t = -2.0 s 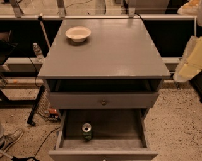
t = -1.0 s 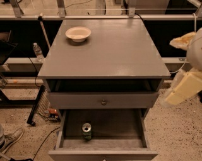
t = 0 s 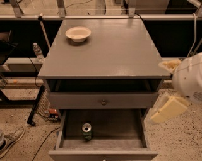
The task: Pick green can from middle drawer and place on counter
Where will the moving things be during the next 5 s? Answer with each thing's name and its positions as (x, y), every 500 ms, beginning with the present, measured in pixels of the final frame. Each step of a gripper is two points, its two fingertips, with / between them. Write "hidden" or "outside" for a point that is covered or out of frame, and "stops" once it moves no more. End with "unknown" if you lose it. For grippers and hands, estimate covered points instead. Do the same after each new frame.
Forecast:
robot gripper: (150, 121)/(159, 64) (134, 134)/(148, 85) (119, 145)/(135, 106) (118, 145)/(134, 107) (116, 145)/(131, 111) (112, 148)/(128, 115) (108, 150)/(124, 119) (102, 151)/(118, 122) (97, 150)/(113, 122) (90, 147)/(108, 122) (86, 146)/(104, 122)

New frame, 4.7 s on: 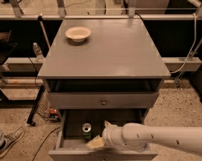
green can: (87, 132) (87, 132) (87, 132) (87, 132) (87, 132) (87, 132) (89, 131) (95, 128) (98, 125) (97, 122) (96, 120)
robot gripper: (87, 146)/(105, 122) (85, 146)/(103, 122) (81, 146)/(98, 122) (78, 144)/(94, 122) (77, 140)/(91, 123) (79, 135)/(88, 124) (81, 132)/(90, 123) (87, 130)/(95, 120) (90, 127)/(98, 116) (89, 125)/(97, 113) (88, 123)/(95, 110)

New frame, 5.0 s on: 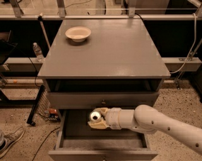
green can: (96, 120) (97, 117) (98, 113) (101, 103) (102, 96) (103, 89) (105, 78) (104, 65) (103, 53) (103, 49) (104, 48)
robot gripper: (88, 123)/(95, 110) (88, 121)/(95, 107) (90, 117)/(96, 102) (93, 108)/(98, 92) (94, 101)/(100, 85) (95, 95)/(101, 78) (96, 84)/(103, 66) (96, 71)/(103, 52) (95, 57)/(103, 39) (95, 50)/(104, 36) (95, 47)/(104, 36)

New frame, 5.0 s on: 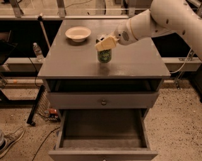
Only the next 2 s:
robot gripper: (95, 47)/(104, 36) (96, 48)/(105, 38) (98, 49)/(106, 39) (97, 50)/(106, 39) (95, 52)/(106, 40)

